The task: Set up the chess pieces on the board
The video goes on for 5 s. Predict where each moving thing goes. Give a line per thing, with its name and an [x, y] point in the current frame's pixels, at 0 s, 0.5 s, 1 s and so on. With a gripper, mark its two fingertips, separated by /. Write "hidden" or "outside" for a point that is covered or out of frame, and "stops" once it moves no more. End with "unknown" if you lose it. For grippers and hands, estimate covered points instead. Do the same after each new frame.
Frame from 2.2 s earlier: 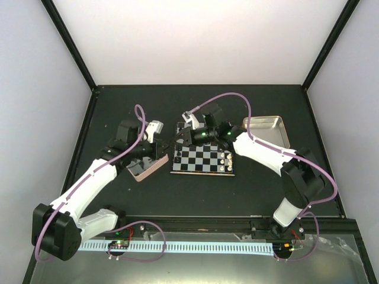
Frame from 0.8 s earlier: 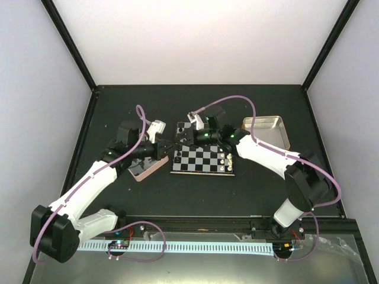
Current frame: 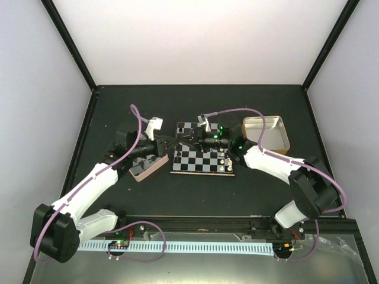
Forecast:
black pawn: [179, 140] [182, 135] [188, 125] hidden hidden hidden hidden [188, 125] stops
left gripper: [178, 139]/[179, 141] [173, 137]/[173, 144] [167, 138]/[164, 146] [163, 143]/[162, 153] [164, 145]/[163, 154] [164, 147]/[164, 155] [158, 151]/[157, 158] [143, 155]/[138, 161] [136, 155]/[130, 159] [135, 155]/[131, 158] [139, 152]/[138, 154]
right gripper: [179, 138]/[179, 141] [182, 133]/[182, 136] [187, 123]/[187, 126] [189, 129]/[191, 131] [187, 128]/[189, 129] [185, 126]/[188, 128] [186, 122]/[190, 125] [193, 121]/[194, 127] [197, 131]/[199, 138] [197, 134]/[199, 141] [193, 132]/[195, 140]

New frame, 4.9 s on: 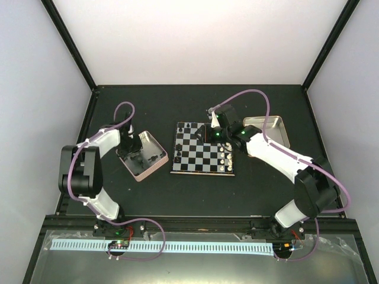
tall black chess piece: [133, 157] [161, 141] [180, 166] [195, 201] [200, 214] [200, 214] hidden hidden hidden hidden [201, 160]
left gripper: [134, 156]/[131, 157] [161, 142]/[161, 144] [175, 149]/[175, 152] [184, 159]/[182, 161] [191, 194]/[184, 200] [204, 213]/[196, 216] [201, 216]/[193, 218] [199, 218]/[194, 220] [198, 207]/[196, 209] [200, 180]/[199, 182] [201, 159]/[200, 162]
right gripper: [195, 133]/[197, 140] [185, 131]/[187, 138] [191, 137]/[193, 144] [202, 146]/[203, 153] [208, 151]/[210, 159] [214, 156]/[216, 163] [215, 155]/[217, 163] [216, 154]/[218, 162] [218, 150]/[219, 158] [217, 144]/[218, 152] [204, 148]/[206, 155]

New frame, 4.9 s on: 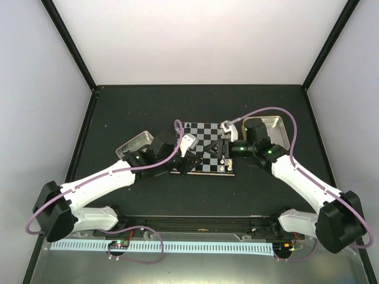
tall black chess piece: [201, 160] [200, 159] [200, 158] [197, 146] hidden hidden hidden hidden hidden hidden [180, 141]
left gripper: [201, 159]/[201, 162] [200, 160]/[200, 163] [198, 160]/[198, 162] [183, 154]/[182, 160] [166, 151]/[166, 158] [162, 153]/[162, 159] [162, 154]/[162, 160] [163, 154]/[162, 160] [163, 154]/[162, 160] [160, 155]/[159, 162] [152, 157]/[149, 164]
right gripper: [205, 147]/[207, 154] [200, 154]/[202, 158] [199, 155]/[201, 158] [196, 143]/[197, 145] [182, 138]/[184, 140] [178, 143]/[180, 144] [177, 144]/[180, 146] [176, 144]/[180, 146] [176, 144]/[181, 146] [176, 141]/[182, 143] [181, 140]/[186, 142]

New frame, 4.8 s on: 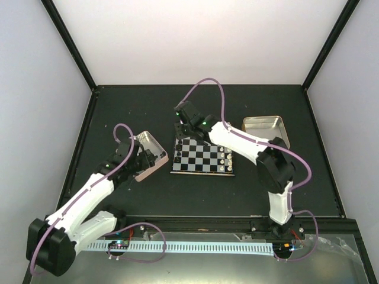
left gripper: [156, 156]/[154, 163] [145, 159]/[140, 165] [139, 155]/[133, 162] [136, 156]/[129, 162] [134, 156]/[128, 161] [134, 156]/[128, 160] [133, 155]/[129, 159] stops
right gripper: [177, 135]/[182, 137] [186, 146]/[191, 149] [189, 147]/[194, 152] [193, 147]/[198, 154] [195, 144]/[200, 154] [195, 143]/[201, 154] [197, 141]/[202, 152] stops

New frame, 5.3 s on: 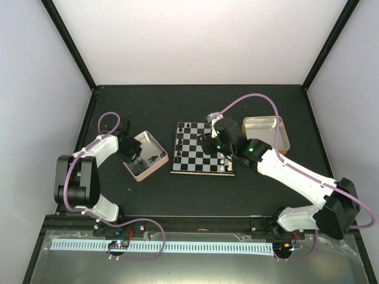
black rook: hidden [159, 141] [183, 140] [186, 142] [186, 140] [184, 137] [185, 139] hidden hidden hidden hidden
left gripper: [137, 157]/[134, 159] [159, 141]/[159, 143] [184, 140]/[184, 143] [187, 143]/[187, 145] [186, 142]/[187, 145] [184, 141]/[188, 146] [166, 130]/[164, 140] [153, 126]/[151, 138] [147, 125]/[147, 138] stops
right gripper: [198, 139]/[203, 151] [191, 138]/[196, 146] [184, 131]/[188, 138] [184, 132]/[187, 138] [185, 135]/[187, 140] [183, 135]/[184, 138] [184, 137]/[185, 140] [179, 155]/[181, 157] [176, 168]/[178, 171] stops

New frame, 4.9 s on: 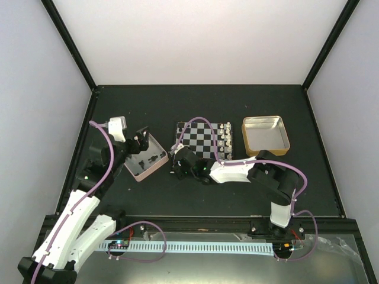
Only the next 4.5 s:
left gripper: [148, 127]/[147, 139] [150, 130]/[149, 142] [142, 143]/[139, 152] [136, 152]/[128, 160] [131, 155]/[124, 161] [129, 159]/[123, 162] [127, 158]/[123, 160] [127, 157]/[125, 159] [141, 159]/[139, 162] [166, 153]/[165, 156]
right gripper: [174, 169]/[179, 173] [173, 158]/[177, 167] [179, 156]/[183, 166] [187, 154]/[191, 165] [189, 152]/[194, 163] [193, 150]/[198, 162] [198, 150]/[203, 162] [198, 150]/[203, 162] [193, 148]/[198, 159] [185, 146]/[188, 153]

